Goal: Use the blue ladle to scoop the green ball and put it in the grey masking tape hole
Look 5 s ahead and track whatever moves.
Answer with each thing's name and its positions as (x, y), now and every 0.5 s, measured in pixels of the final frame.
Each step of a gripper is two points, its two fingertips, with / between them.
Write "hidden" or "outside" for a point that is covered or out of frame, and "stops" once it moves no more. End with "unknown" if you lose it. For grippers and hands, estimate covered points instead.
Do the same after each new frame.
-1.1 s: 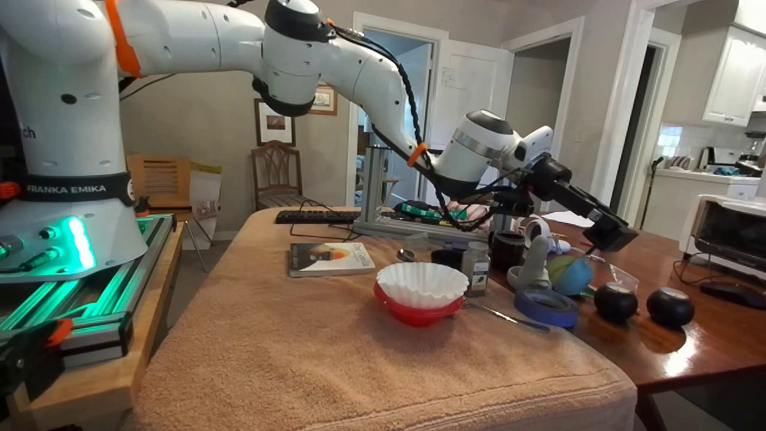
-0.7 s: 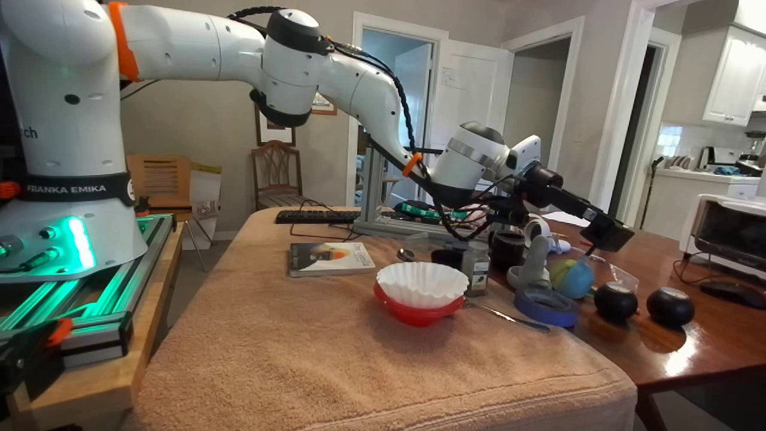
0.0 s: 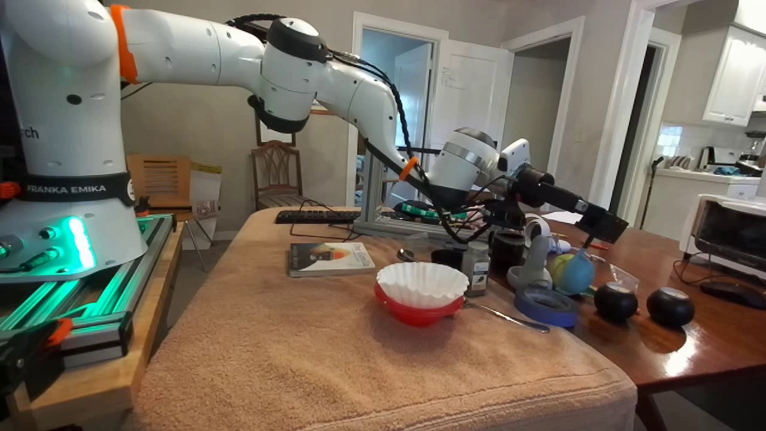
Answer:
blue ladle with black grip block: (588, 251) (591, 249) (594, 248) (636, 183) (618, 144) (545, 143) (483, 152) (474, 152) (455, 147) (432, 148) (420, 151)
green tennis ball: (565, 273) (549, 298) stops
gripper: (602, 212)/(612, 217) (602, 205)/(614, 212) (605, 205)/(618, 211) (652, 142)/(669, 147) (663, 94)/(665, 98) (571, 114)/(566, 115) (505, 132)/(497, 133) (501, 133)/(493, 133) (478, 127)/(465, 126) (449, 125)/(434, 122) (437, 132)/(421, 129)

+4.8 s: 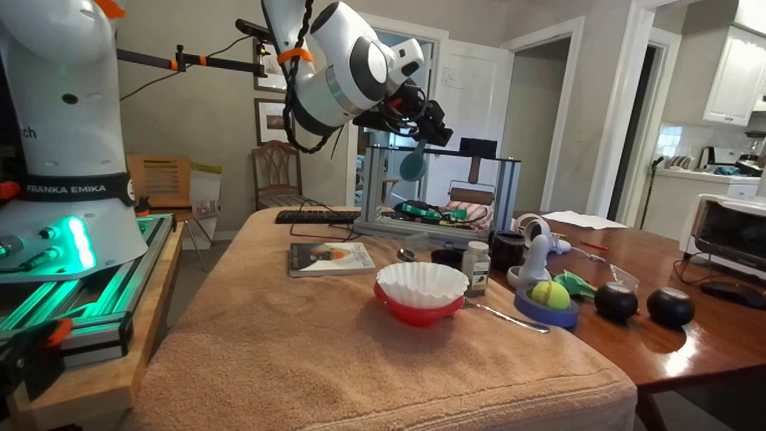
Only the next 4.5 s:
blue ladle with black grip block: (424, 150) (415, 154) (408, 157) (412, 151) (413, 147) (411, 149) (412, 153) stops
gripper: (440, 129)/(423, 126) (438, 133)/(421, 129) (423, 136)/(406, 134) (426, 130)/(408, 130) (424, 125)/(406, 126) (420, 130)/(403, 131) (424, 132)/(405, 131) (427, 130)/(399, 128) (431, 124)/(401, 124) (438, 117)/(407, 119)

